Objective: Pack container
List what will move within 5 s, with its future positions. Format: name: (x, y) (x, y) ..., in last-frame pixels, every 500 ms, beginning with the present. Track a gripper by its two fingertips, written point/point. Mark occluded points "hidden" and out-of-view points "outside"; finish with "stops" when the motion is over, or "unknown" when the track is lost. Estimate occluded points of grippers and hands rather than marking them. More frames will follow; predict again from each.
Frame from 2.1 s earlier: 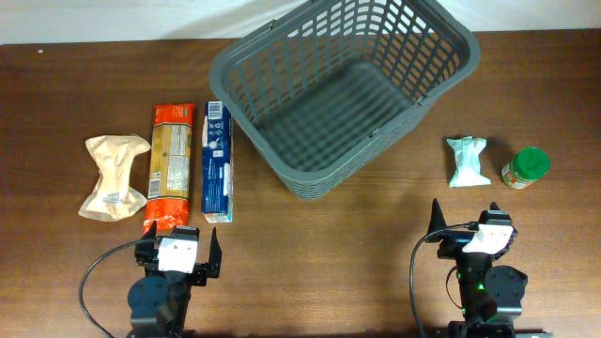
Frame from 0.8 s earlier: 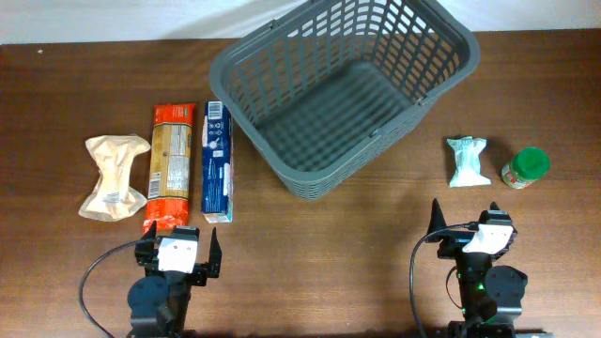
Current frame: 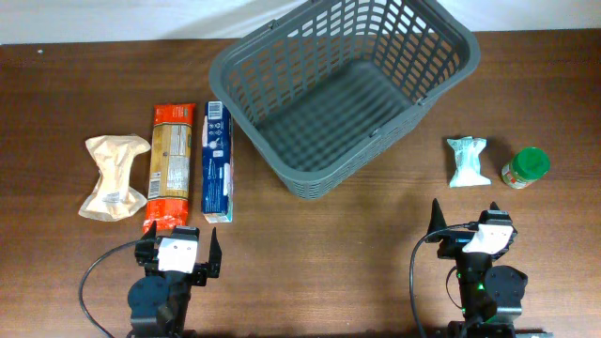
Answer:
robot's left gripper: (162, 226)/(211, 231) (163, 218)/(213, 225) (151, 193)/(209, 202) (134, 122)/(196, 134) (148, 135)/(206, 147) (196, 146)/(196, 146) (257, 193)/(257, 193) (322, 215)/(322, 215) (326, 198)/(326, 198) (332, 193)/(332, 193) (319, 182)/(319, 182)
robot's right gripper: (438, 201)/(487, 204) (436, 201)/(484, 204) (422, 200)/(461, 201) (446, 144)/(500, 142) (456, 68)/(508, 68) (459, 46)/(461, 46) (457, 31)/(457, 31) (431, 41)/(431, 41) (445, 52)/(445, 52) (443, 57)/(443, 57) (438, 68)/(438, 68)

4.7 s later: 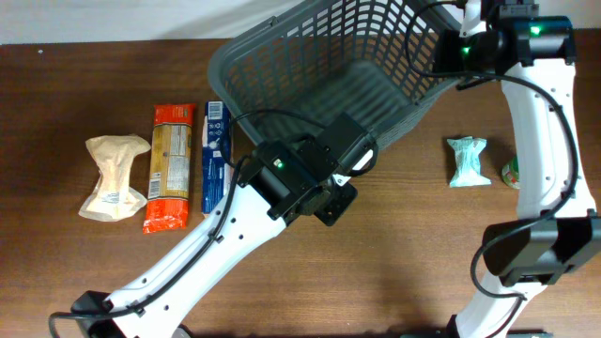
grey plastic basket: (343, 91) (348, 83) (352, 79) (355, 77) (358, 74) (360, 72) (361, 72) (361, 72) (356, 72) (344, 72) (338, 72)
robot's left gripper: (329, 190)/(329, 190) (309, 175)/(309, 175) (287, 162)/(287, 162) (275, 152)/(275, 152) (273, 145)/(273, 145) (261, 135)/(261, 135) (229, 141)/(229, 141) (166, 144)/(167, 144) (166, 145)/(167, 145) (166, 145)/(167, 145) (152, 145)/(177, 149)
robot's right gripper: (440, 62)/(440, 62) (438, 75)/(438, 75) (441, 80)/(441, 80) (447, 86)/(447, 86) (445, 97)/(445, 97) (436, 98)/(436, 98) (478, 46)/(478, 46) (537, 42)/(537, 42) (488, 44)/(489, 44) (464, 42)/(464, 42) (474, 51)/(474, 51)

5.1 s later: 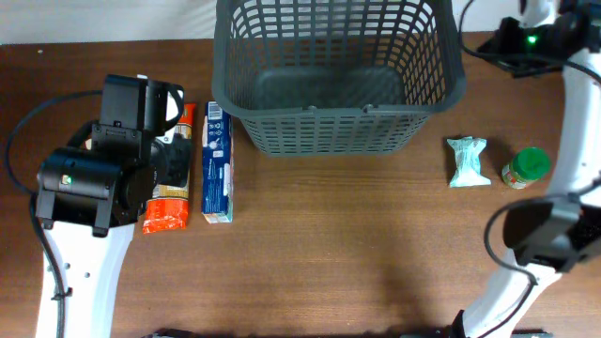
blue tissue multipack: (217, 161) (217, 161) (217, 161) (220, 163) (195, 140) hidden (315, 8) (342, 43) (328, 76) stops
robot's left gripper: (160, 146)/(167, 148) (160, 163)/(187, 162) (201, 184)/(232, 186) (217, 191)/(233, 194) (202, 180)/(208, 180) (155, 24)/(163, 28) (297, 20)/(299, 27) (305, 60)/(305, 66) (298, 17)/(309, 61) outside/(248, 28) (116, 119)/(155, 115)
robot's right gripper: (486, 51)/(486, 51) (530, 51)/(585, 60) (524, 84)/(593, 95) (510, 112)/(574, 121) (506, 122)/(570, 127) (504, 123)/(566, 128) (503, 123)/(566, 129) (499, 124)/(560, 131) (490, 127)/(549, 136) (498, 129)/(563, 132) (503, 127)/(570, 131)

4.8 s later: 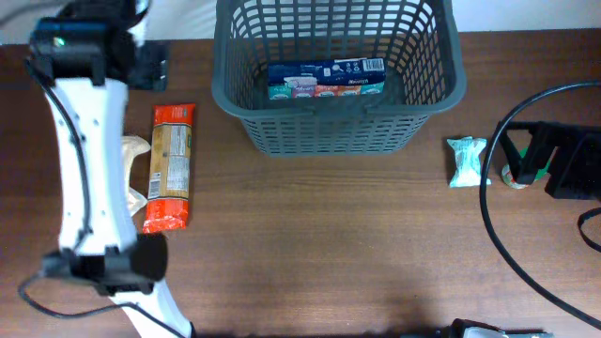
orange spaghetti packet: (169, 167) (170, 166) (171, 164) (171, 159) (162, 96) (227, 18) (331, 30) (332, 83) (328, 95) (327, 103) (327, 103)
robot's left gripper: (110, 72)/(156, 76) (152, 156)/(185, 152) (157, 175)/(193, 172) (171, 174)/(177, 174) (144, 86)/(150, 86) outside (324, 55)/(324, 60) (331, 91)/(331, 95) (318, 66)/(335, 105) outside/(186, 9) (57, 140)/(109, 137)

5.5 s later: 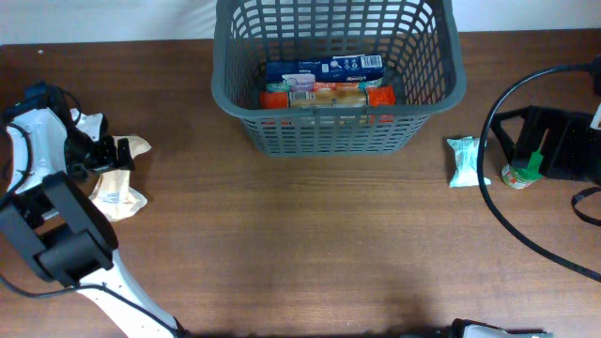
beige pouch: (115, 177) (116, 177) (103, 148) (142, 40) (282, 43) (330, 90) (324, 116) stops
robot's left gripper: (95, 186)/(137, 176) (115, 191)/(129, 188) (108, 165)/(108, 165) outside (325, 8)/(325, 8) (357, 84)/(357, 84) (350, 66)/(360, 88) outside/(193, 5) (36, 74)/(98, 67) (37, 79)/(99, 71) (37, 79)/(99, 71)
robot's right gripper: (496, 121)/(558, 128) (496, 121)/(558, 128) (496, 120)/(558, 127) (496, 120)/(558, 127) (495, 121)/(558, 127) (495, 122)/(558, 127) (499, 121)/(562, 127) (522, 78)/(590, 89) (534, 93)/(586, 113) (524, 125)/(567, 146) (517, 155)/(556, 177)

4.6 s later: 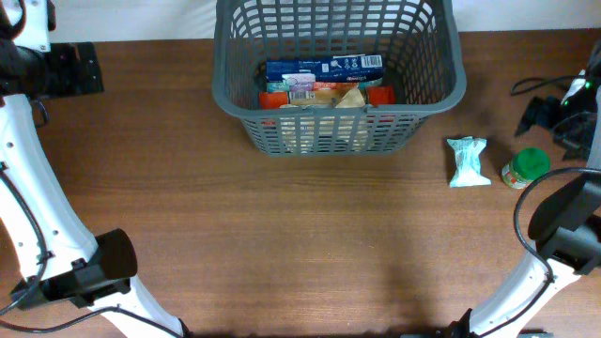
green-lidded jar: (525, 168) (525, 168) (525, 168) (525, 168) (525, 168) (525, 169) (525, 171) (525, 172) (563, 114) (467, 71) hidden
robot's right gripper: (519, 135)/(561, 156) (517, 154)/(556, 176) (512, 156)/(549, 178) (506, 162)/(542, 183) (508, 159)/(542, 180) (511, 161)/(539, 178) (513, 165)/(535, 179) (514, 167)/(534, 180) (553, 117)/(576, 132) (457, 52)/(487, 54) (371, 74)/(396, 72)

